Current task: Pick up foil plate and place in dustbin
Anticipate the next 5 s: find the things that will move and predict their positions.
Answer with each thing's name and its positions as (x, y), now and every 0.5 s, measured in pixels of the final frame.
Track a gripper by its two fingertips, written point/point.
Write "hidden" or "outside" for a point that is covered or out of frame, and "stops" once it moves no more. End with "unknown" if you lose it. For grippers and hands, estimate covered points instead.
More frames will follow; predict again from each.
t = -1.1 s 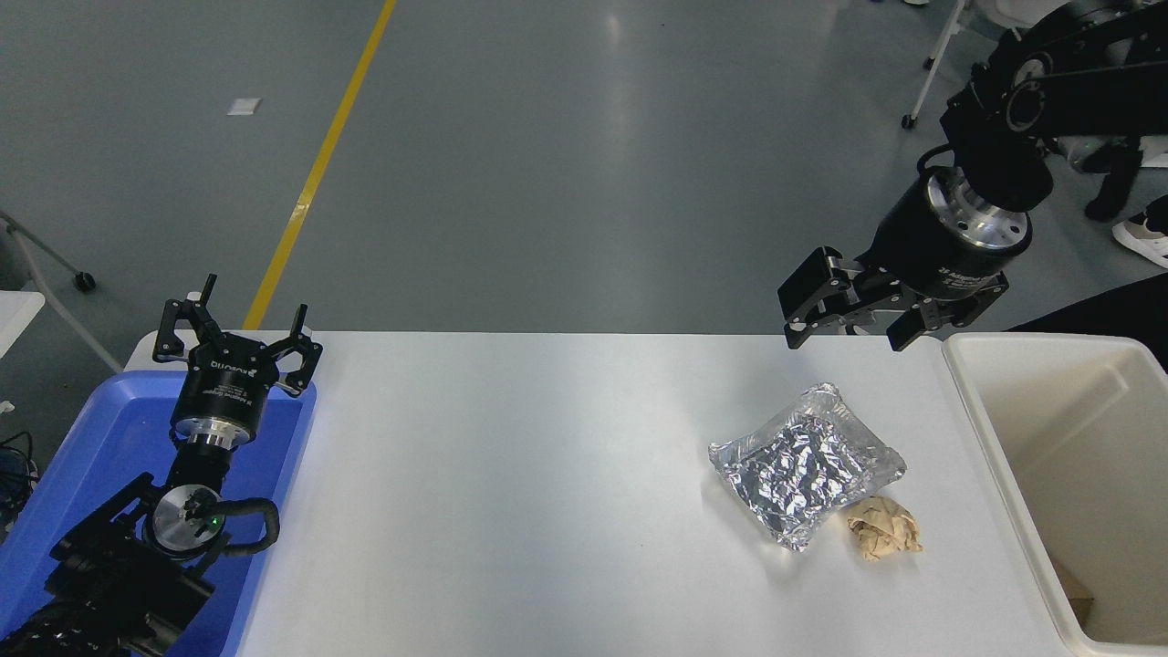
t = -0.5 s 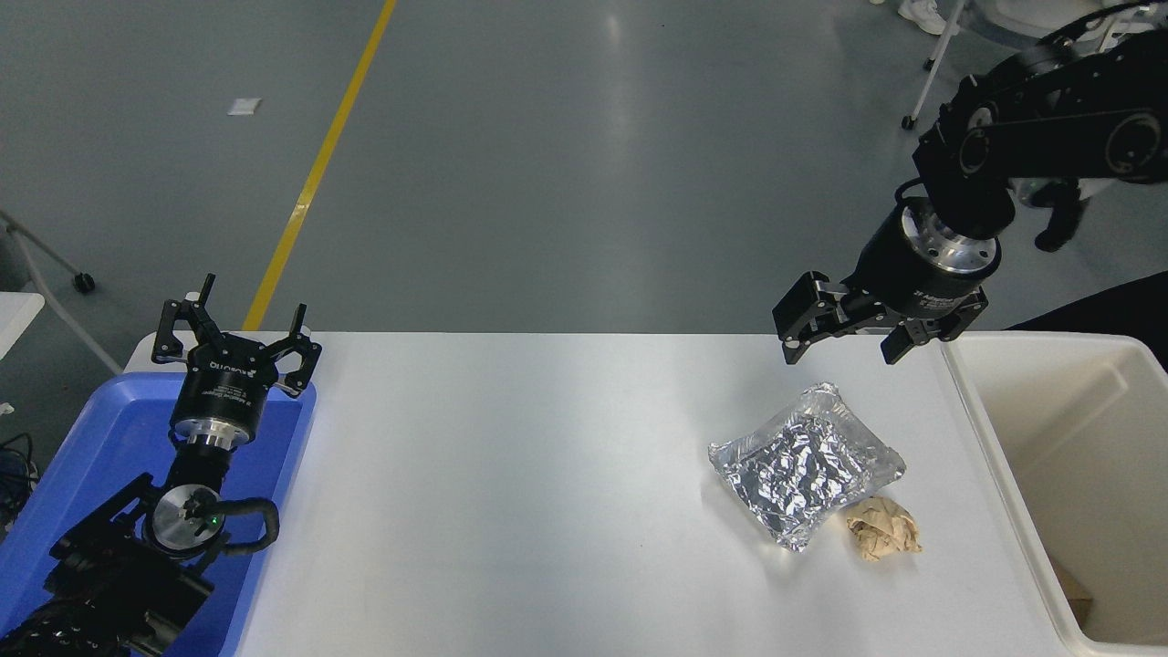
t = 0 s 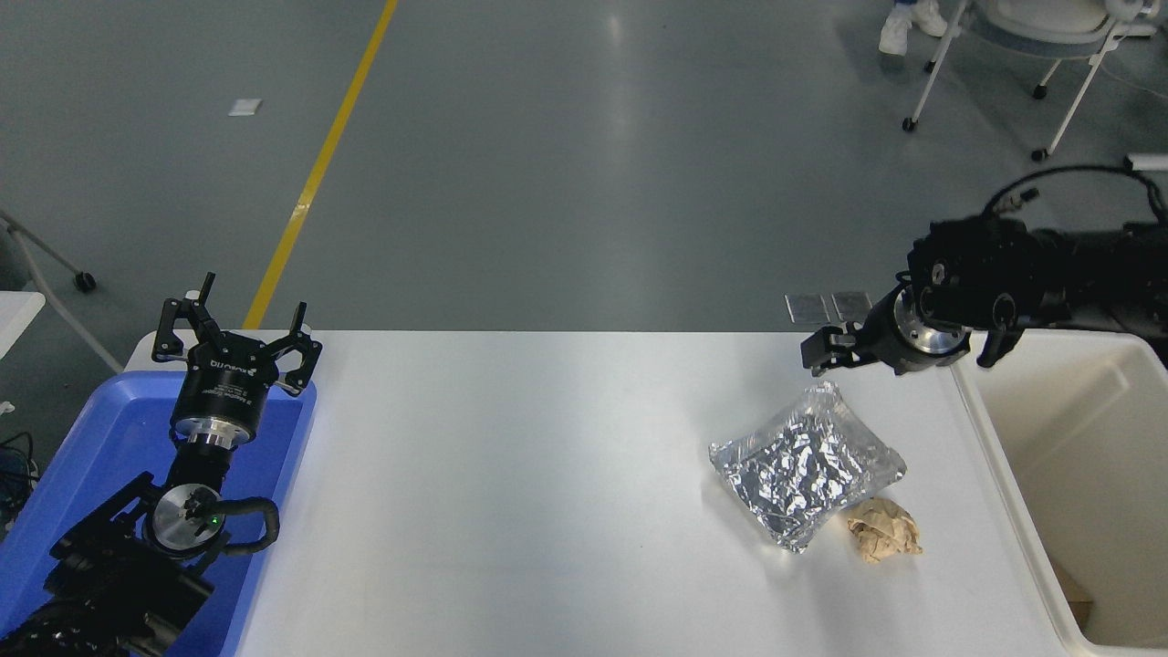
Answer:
aluminium foil plate: (807, 465) (807, 465) (806, 464) (796, 410) (844, 347) (909, 239) (1019, 224) (1129, 294) (1135, 394) (1102, 467) hidden
robot's right gripper: (823, 371)/(900, 371) (844, 417)/(911, 416) (872, 445)/(872, 445) (870, 411)/(870, 411) (937, 331)/(937, 331) (1019, 209)/(1019, 209) (1139, 199)/(1139, 199) outside outside outside (1141, 438)/outside

